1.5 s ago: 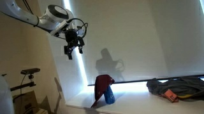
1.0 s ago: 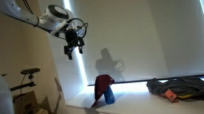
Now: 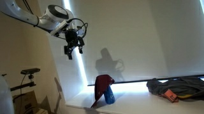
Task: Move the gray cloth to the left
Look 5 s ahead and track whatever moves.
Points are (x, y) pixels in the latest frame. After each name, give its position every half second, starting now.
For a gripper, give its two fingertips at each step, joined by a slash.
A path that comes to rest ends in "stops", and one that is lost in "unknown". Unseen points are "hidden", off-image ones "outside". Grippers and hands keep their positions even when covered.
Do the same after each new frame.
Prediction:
gripper: (82, 53)/(72, 59) (82, 44)/(75, 49) (89, 32)/(81, 37) (95, 36)/(87, 40) (122, 37)/(114, 40) (142, 35)/(133, 39) (137, 47)/(129, 49) (136, 55)/(127, 56) (139, 63)/(128, 63) (136, 69)/(124, 67) (150, 63)/(137, 66)

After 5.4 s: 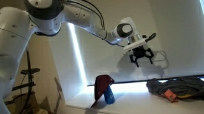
gripper: (152, 63)/(139, 67) (153, 80)/(141, 82) (155, 78)/(145, 81) (152, 75)/(143, 78) (145, 79)/(136, 81) (143, 79)/(133, 81) (146, 71)/(136, 73) (149, 68)/(139, 70) (164, 70)/(152, 71) (162, 77)/(151, 76) (162, 77)/(151, 77)

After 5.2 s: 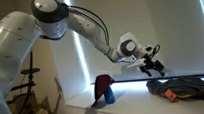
gray cloth with orange band: (177, 89) (177, 89) (177, 89) (177, 89) (177, 89) (177, 89) (177, 89) (176, 88) (175, 86) (168, 78) (154, 69)
gripper: (163, 75)/(151, 76) (164, 75)/(152, 77) (174, 86)/(161, 87) (174, 87)/(161, 85) (168, 88)/(156, 86) (173, 90)/(160, 89) (174, 92)/(164, 91) (171, 92)/(167, 92) (164, 86)/(164, 86) (152, 54)/(152, 54) (135, 39)/(135, 39)

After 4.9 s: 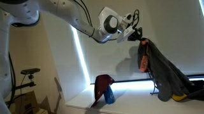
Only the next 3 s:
gray cloth with orange band: (162, 71) (134, 65) (135, 52) (116, 53) (100, 60) (92, 71) (94, 85)
gripper: (143, 40)/(142, 41) (126, 31)/(125, 32) (119, 21)/(118, 22) (103, 24)/(103, 24) (90, 37)/(90, 37) (84, 50)/(84, 50) (84, 51)/(83, 51)

